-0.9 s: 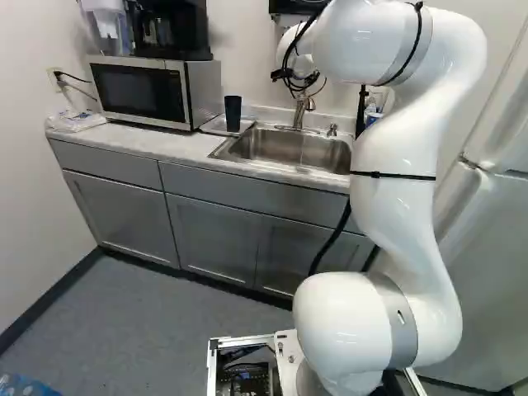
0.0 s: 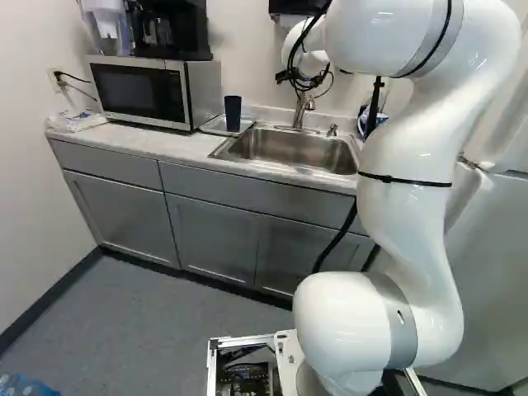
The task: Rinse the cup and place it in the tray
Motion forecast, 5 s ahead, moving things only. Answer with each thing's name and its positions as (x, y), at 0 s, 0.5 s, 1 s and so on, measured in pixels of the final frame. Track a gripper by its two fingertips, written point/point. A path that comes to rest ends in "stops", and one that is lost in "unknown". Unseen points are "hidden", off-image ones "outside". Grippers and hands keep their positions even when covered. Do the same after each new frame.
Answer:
black two-finger gripper: (279, 82)/(323, 83) (285, 86)/(329, 87) (289, 91)/(334, 94) (291, 99)/(339, 101) (294, 108)/(344, 110) (296, 114)/(347, 117) stops

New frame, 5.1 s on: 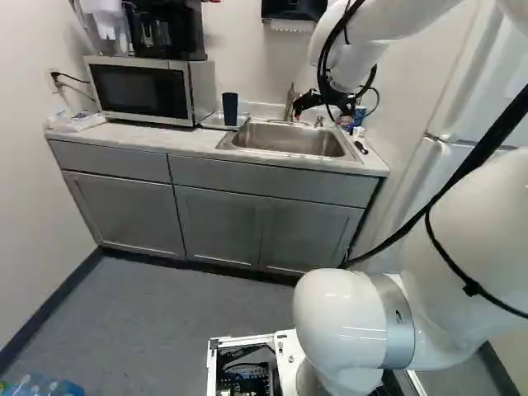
black two-finger gripper: (296, 116)/(347, 117) (296, 116)/(347, 117) (296, 116)/(347, 117) (296, 117)/(347, 117) (295, 119)/(346, 121) (292, 126)/(341, 128) (287, 135)/(337, 139) (282, 147)/(337, 154) (275, 161)/(339, 171) (270, 172)/(341, 185) (268, 181)/(343, 195)

